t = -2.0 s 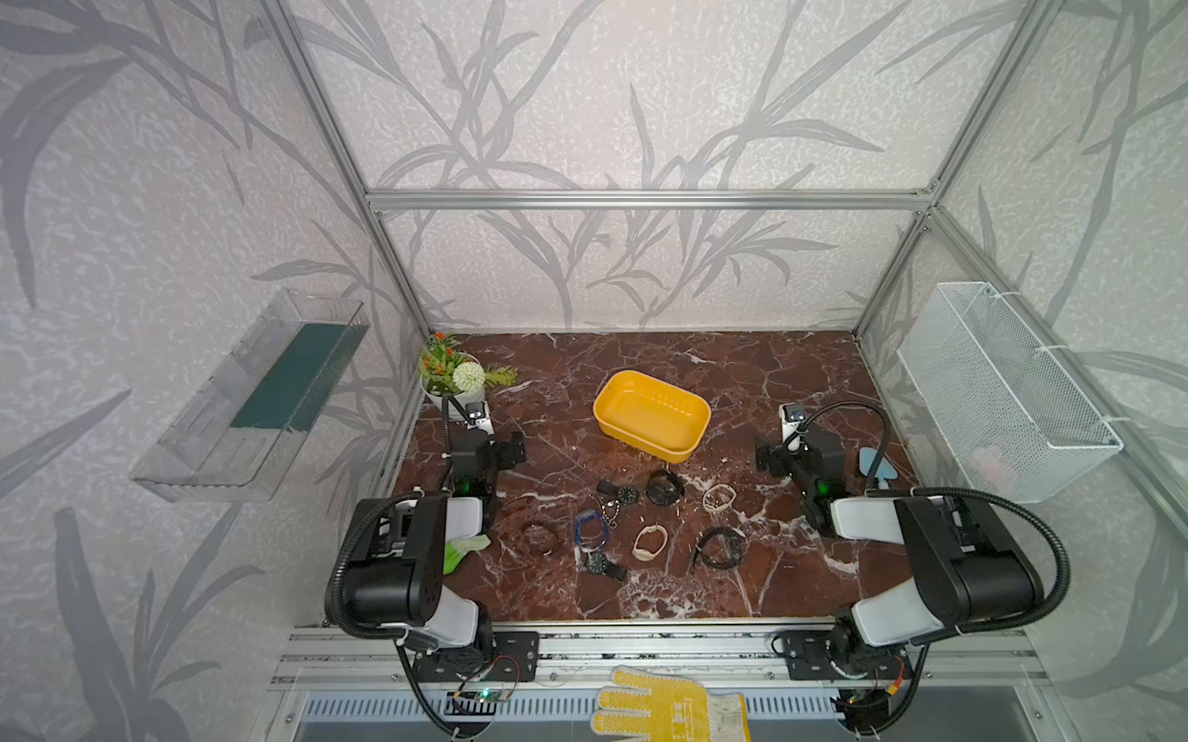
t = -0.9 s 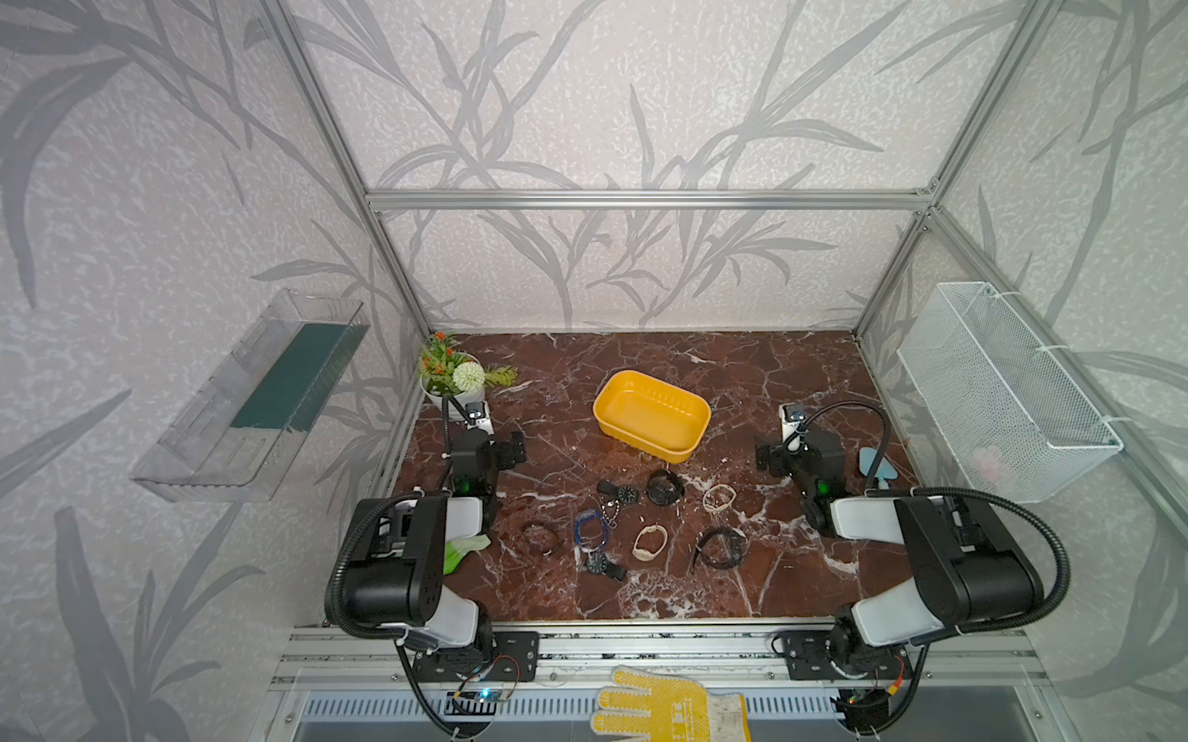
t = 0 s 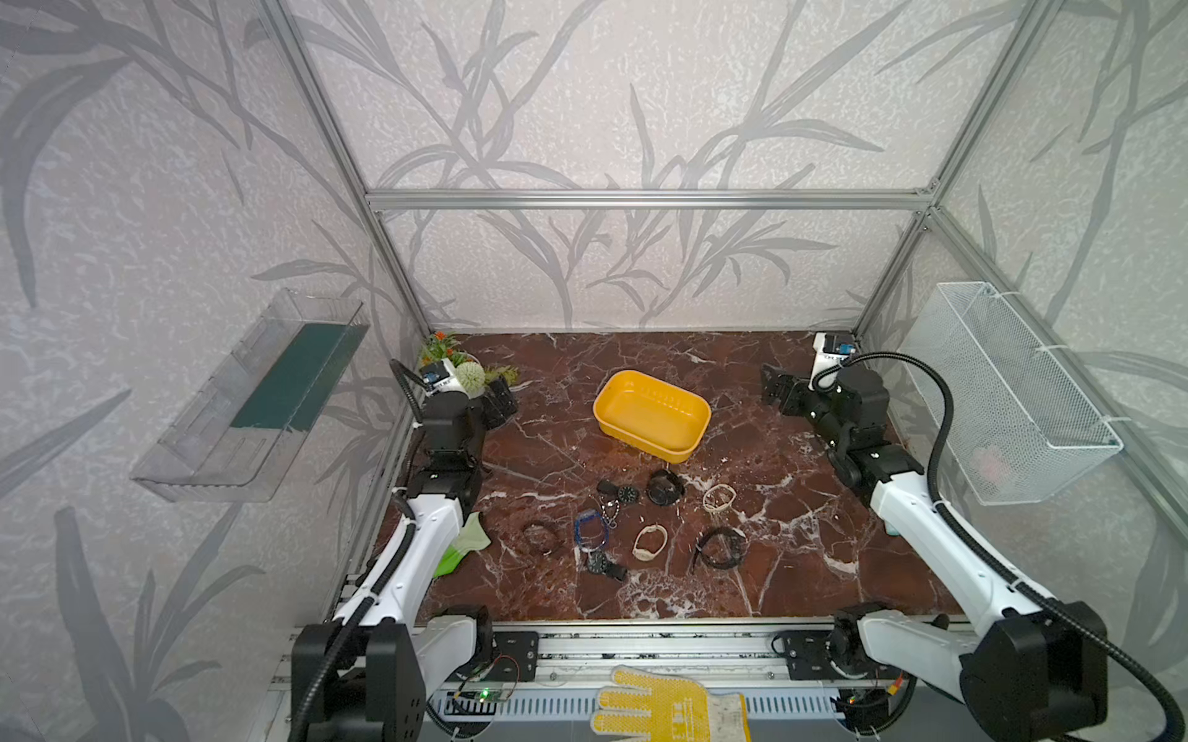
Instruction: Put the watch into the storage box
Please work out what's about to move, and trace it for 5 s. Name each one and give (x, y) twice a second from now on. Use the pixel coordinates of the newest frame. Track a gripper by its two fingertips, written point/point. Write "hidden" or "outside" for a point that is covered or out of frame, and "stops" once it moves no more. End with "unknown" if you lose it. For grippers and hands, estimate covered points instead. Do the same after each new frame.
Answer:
black strap watch: (718, 547) (718, 547) (718, 547) (718, 547) (716, 547) (711, 521) (684, 438) (639, 404) stops
left gripper: (503, 378)/(516, 408) (587, 417)/(583, 451) (633, 482)/(618, 518) (627, 490)/(611, 525) (629, 493)/(613, 529) (635, 499)/(616, 536) (634, 491)/(617, 527) stops
right gripper: (767, 369)/(765, 401) (726, 482)/(730, 519) (729, 528)/(734, 561) (720, 538)/(728, 564) (715, 547)/(720, 560) (711, 521)/(716, 532) (686, 435)/(691, 445) (642, 396)/(649, 404) (630, 399)/(640, 407) (636, 395)/(653, 407) (689, 405)/(697, 430)

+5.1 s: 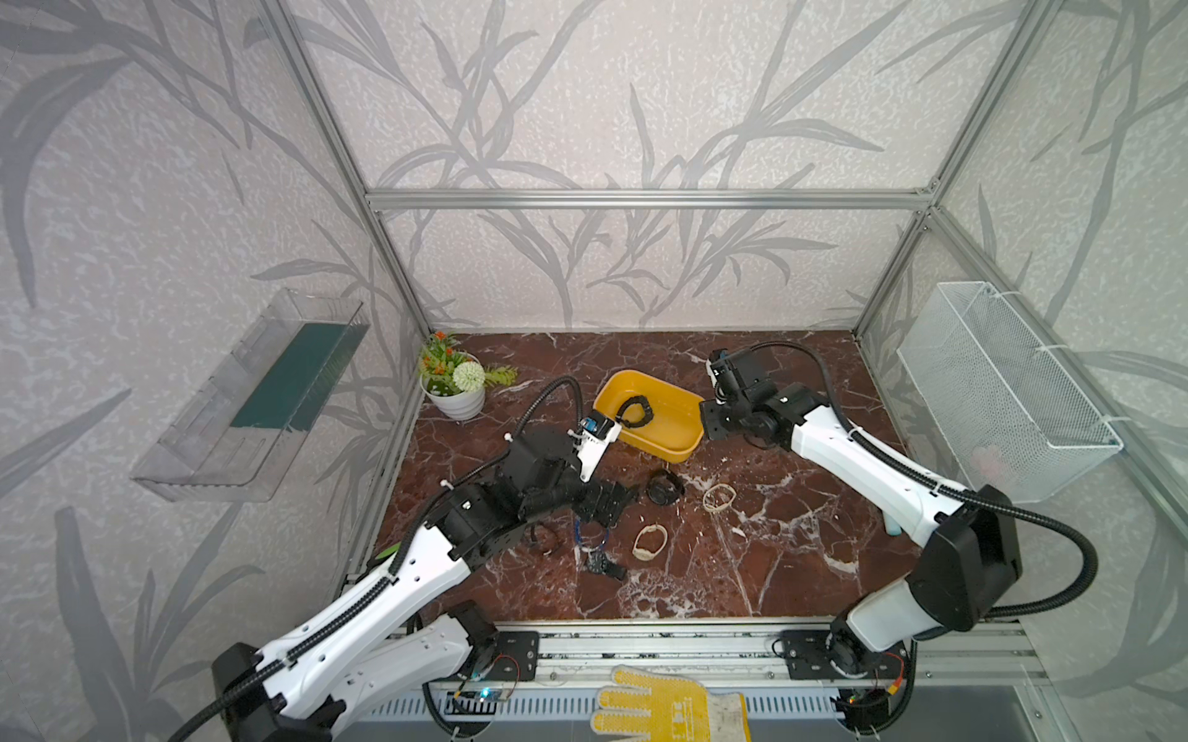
thin beige watch: (718, 497) (718, 497) (718, 497) (718, 497) (711, 467) (684, 445) (663, 427) stops
left gripper: (629, 488)/(613, 525) (637, 492)/(618, 529) (646, 499)/(626, 534) (646, 499)/(626, 534) (640, 493)/(622, 531) (634, 489)/(617, 525) (629, 486)/(612, 521) (625, 484)/(609, 519) (613, 477)/(600, 512) (563, 504)/(559, 546) (549, 526)/(542, 557)
right gripper: (704, 408)/(709, 436) (720, 473)/(728, 497) (711, 484)/(720, 503) (711, 490)/(718, 501) (715, 464)/(720, 475) (683, 441)/(689, 450) (656, 424)/(665, 431) (655, 421)/(665, 433) (662, 400)/(668, 428) (650, 494)/(663, 525) (627, 534)/(646, 559)

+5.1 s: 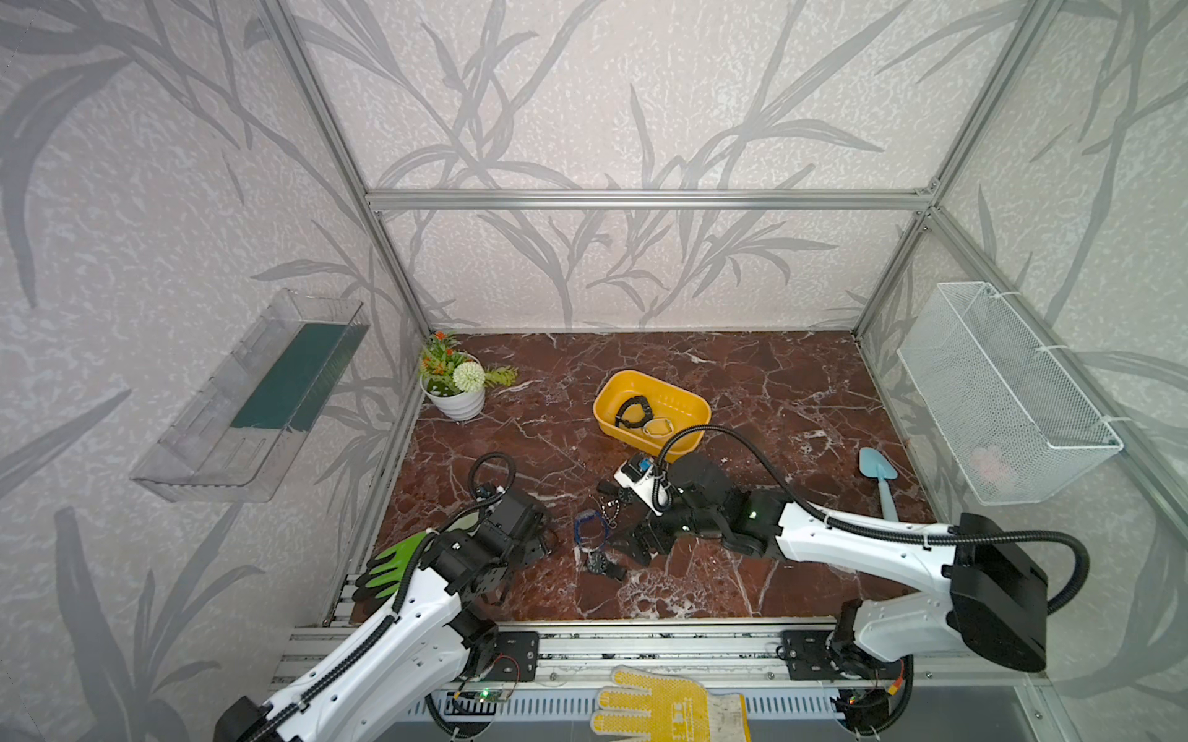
dark brown watch: (538, 538) (538, 538) (538, 538) (542, 538) (561, 506) (586, 463) (649, 424) (674, 430) stops
left gripper: (548, 529)/(540, 558) (549, 530)/(543, 555) (552, 533)/(547, 553) (553, 537)/(549, 550) (569, 503)/(566, 514) (591, 455)/(588, 466) (653, 411)/(647, 421) (676, 417)/(668, 423) (676, 403)/(666, 423) (612, 463)/(604, 493) (582, 507)/(576, 540)
right gripper: (624, 540)/(644, 564) (602, 556)/(632, 579) (593, 559)/(625, 581) (592, 558)/(624, 581) (612, 537)/(636, 562) (639, 507)/(652, 536) (668, 498)/(679, 527) (681, 503)/(691, 531) (679, 502)/(688, 530) (661, 499)/(672, 528) (645, 505)/(659, 534)

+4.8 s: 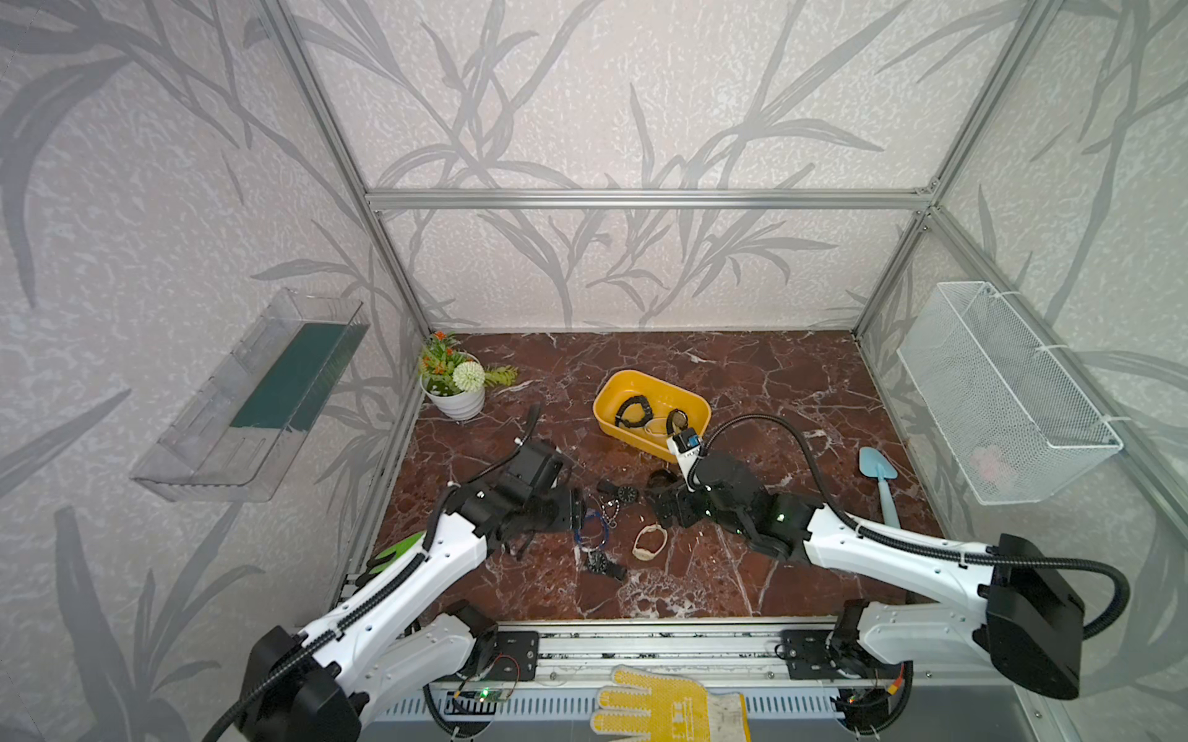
blue translucent watch: (590, 534) (590, 534) (590, 534) (591, 534) (594, 529) (597, 506) (611, 457) (639, 419) (655, 414) (661, 412) (663, 403)
left gripper: (577, 495)/(572, 531) (587, 521)/(581, 551) (590, 525)/(585, 549) (592, 528)/(587, 543) (592, 524)/(588, 535) (592, 500)/(588, 513) (610, 450)/(607, 463) (641, 409)/(637, 421) (661, 406)/(653, 416) (665, 406)/(653, 419) (670, 365)/(665, 391)
right gripper: (651, 497)/(663, 527) (637, 514)/(655, 542) (627, 532)/(648, 558) (629, 532)/(650, 558) (629, 532)/(650, 558) (631, 529)/(651, 557) (652, 520)/(667, 549) (680, 506)/(689, 536) (681, 505)/(691, 534) (681, 503)/(692, 532) (687, 484)/(692, 518)

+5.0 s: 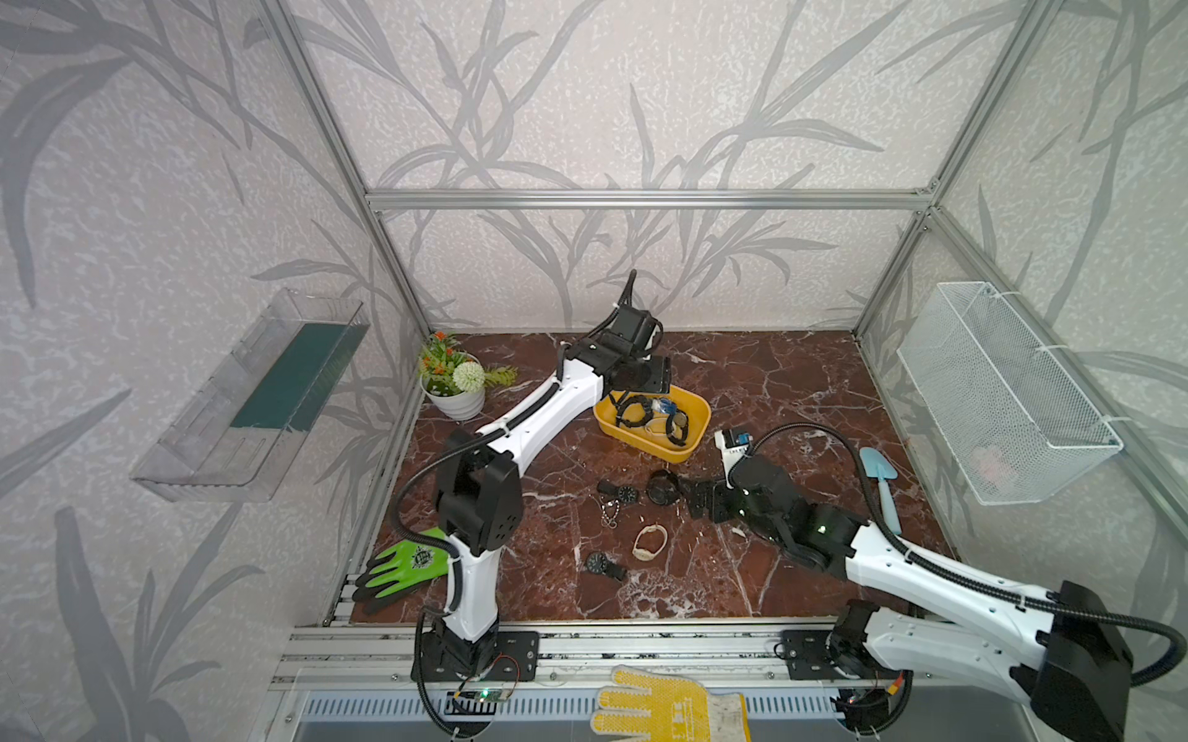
chunky black watch: (665, 488) (665, 488) (665, 488) (662, 487) (656, 486) (651, 488) (651, 485) (658, 463) (649, 421) stops
left gripper: (670, 365)/(665, 391) (641, 434)/(629, 468) (640, 504)/(620, 540) (637, 532)/(614, 570) (636, 532)/(613, 571) (634, 532)/(612, 571) (627, 530)/(609, 569) (627, 524)/(609, 566) (628, 511)/(609, 555) (629, 503)/(611, 545) (629, 499)/(612, 540)
right gripper: (687, 484)/(692, 518) (688, 470)/(691, 504) (686, 472)/(686, 504) (676, 478)/(678, 504) (665, 481)/(668, 502) (653, 486)/(657, 501) (653, 485)/(657, 496) (666, 463)/(669, 474) (653, 416)/(659, 427) stops

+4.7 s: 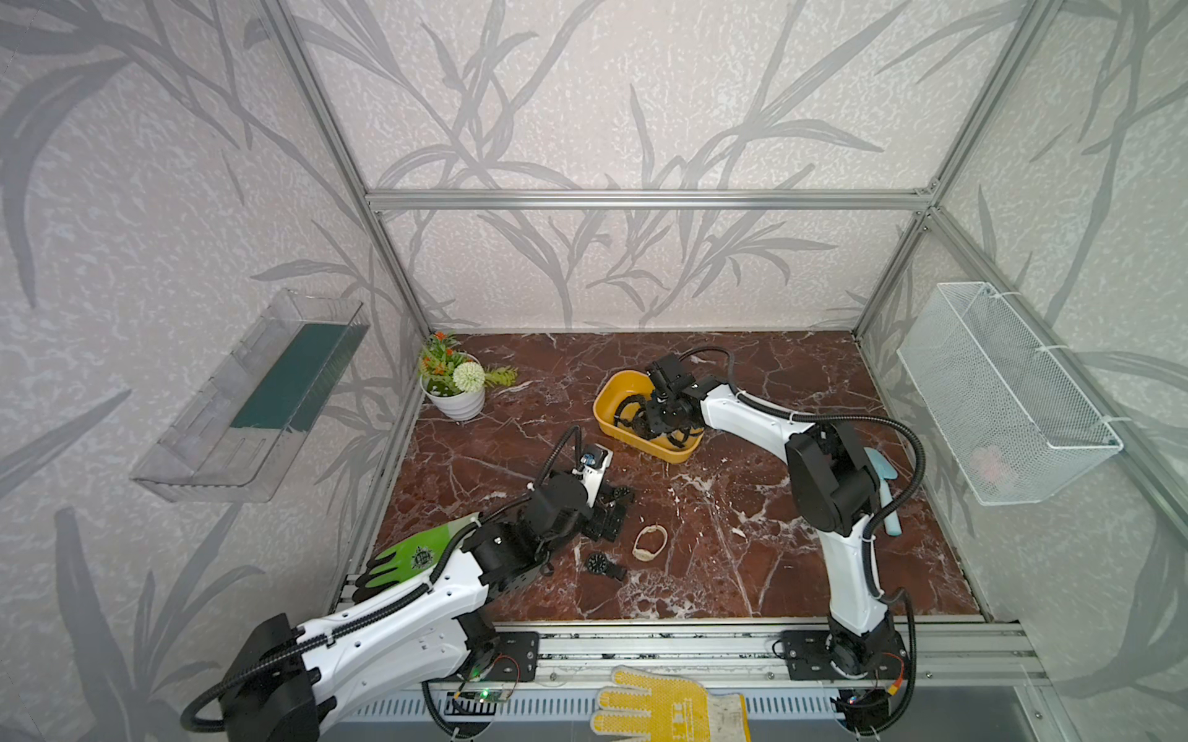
cream strap watch: (650, 542) (650, 542) (650, 542) (650, 542) (650, 542) (646, 544) (646, 541) (650, 506) (657, 435) (660, 418) (661, 424)
left gripper: (629, 499)/(613, 540) (628, 500)/(612, 541) (627, 501)/(611, 542) (627, 518)/(611, 558) (627, 538)/(611, 577) (627, 536)/(611, 575) (626, 535)/(609, 574) (626, 523)/(609, 566) (626, 514)/(609, 557) stops
right gripper: (650, 417)/(659, 429) (653, 405)/(661, 425) (655, 393)/(663, 421) (664, 457)/(672, 484) (657, 531)/(668, 553) (648, 536)/(659, 555) (649, 538)/(656, 550) (654, 501)/(659, 512) (659, 429)/(665, 440) (660, 411)/(666, 422) (657, 409)/(666, 424)

